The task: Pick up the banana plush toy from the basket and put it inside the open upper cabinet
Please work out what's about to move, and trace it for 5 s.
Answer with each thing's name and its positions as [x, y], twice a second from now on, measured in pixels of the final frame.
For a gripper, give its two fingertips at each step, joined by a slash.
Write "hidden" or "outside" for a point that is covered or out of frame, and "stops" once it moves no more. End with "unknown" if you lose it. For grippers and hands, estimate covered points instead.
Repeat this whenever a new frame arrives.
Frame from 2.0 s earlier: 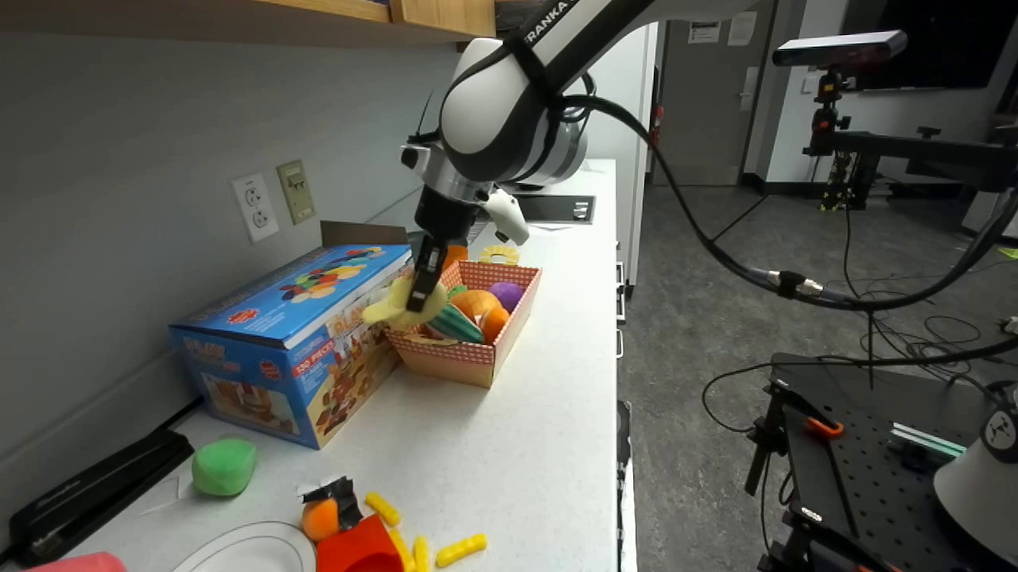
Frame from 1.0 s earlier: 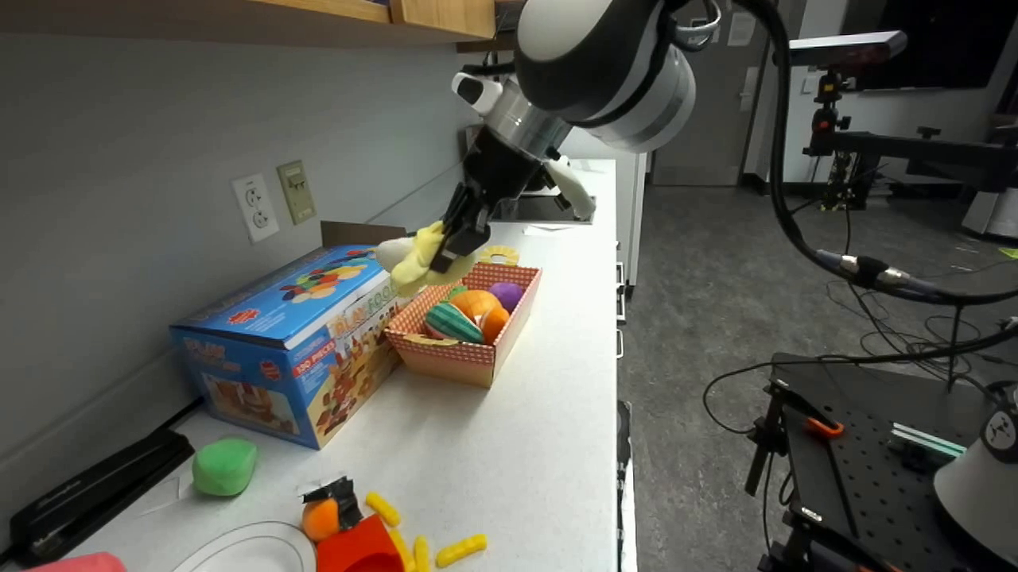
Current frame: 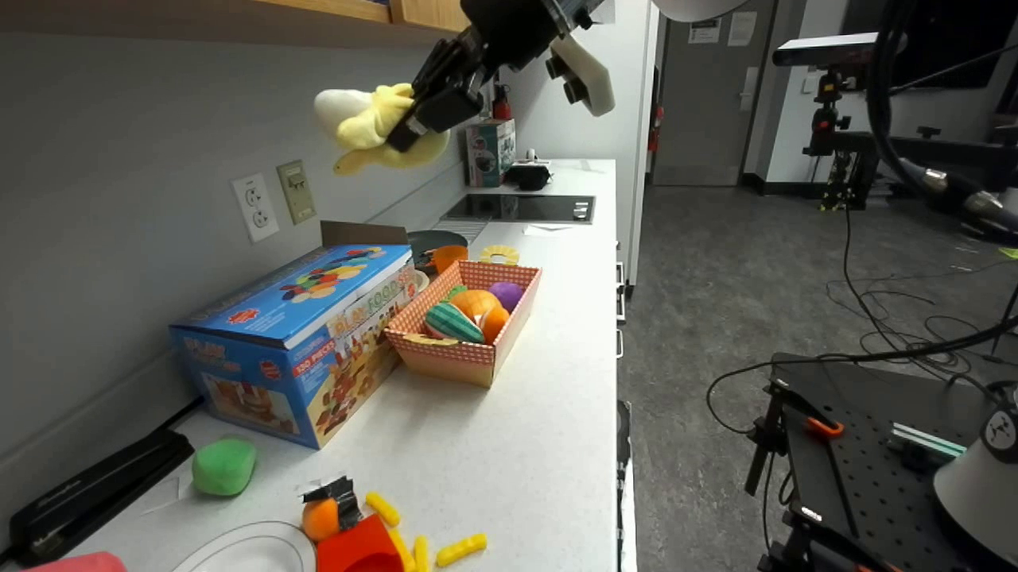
yellow banana plush toy: [382, 127] [359, 70] [323, 11] hidden hidden hidden hidden hidden hidden hidden hidden
gripper: [394, 139]/[394, 143] [377, 92]/[377, 97] outside outside outside outside outside outside outside outside outside

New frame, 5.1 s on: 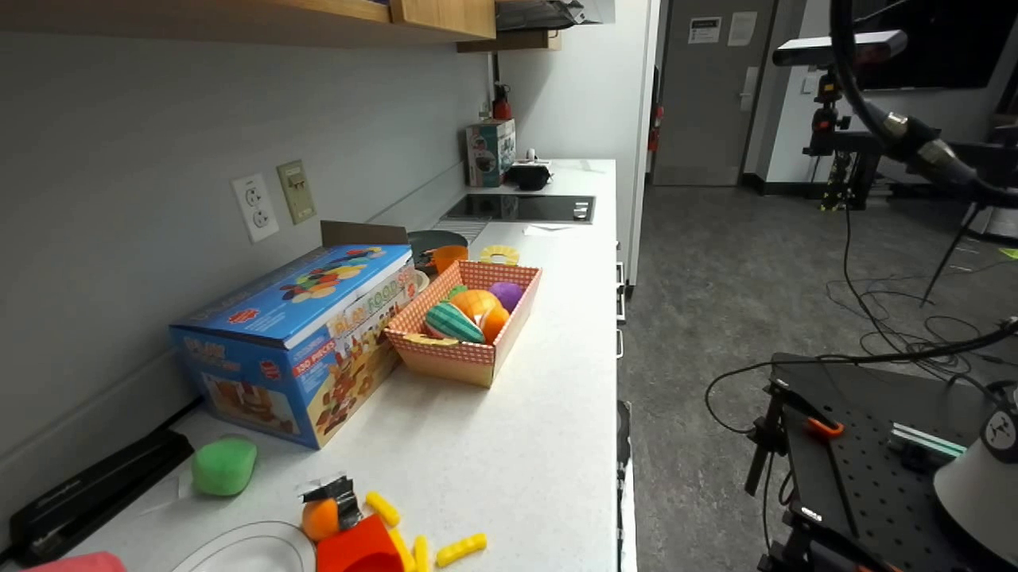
gripper: outside outside outside outside/[365, 13] outside/[363, 13] outside/[366, 23] [426, 17]/[423, 52] [471, 117]/[470, 155] [471, 187]/[470, 226] [460, 214]/[458, 253] [451, 225]/[449, 263]

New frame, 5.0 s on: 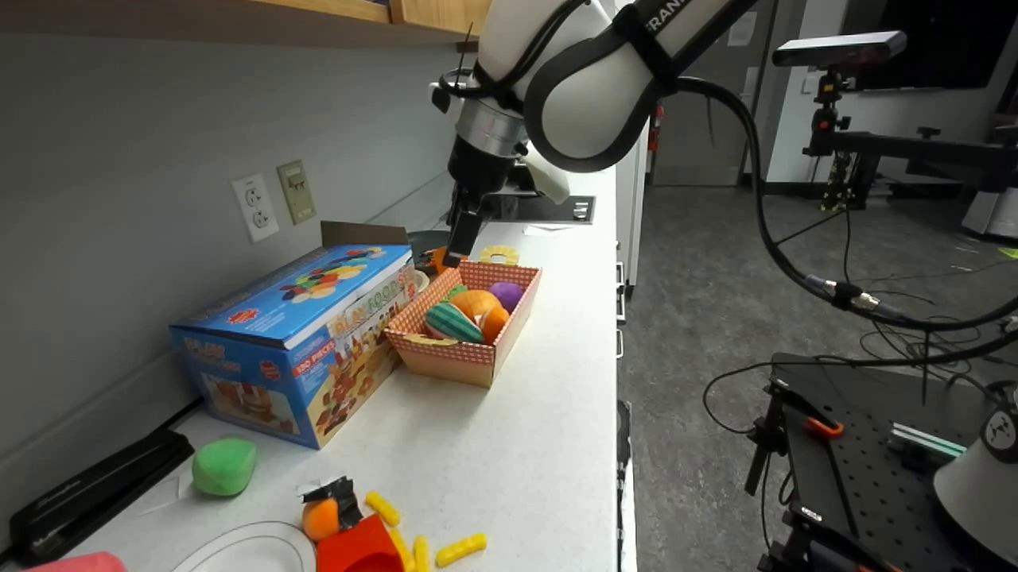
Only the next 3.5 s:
gripper: [451, 225]/[449, 263] [458, 243]/[456, 281] [465, 263]/[463, 300] stops

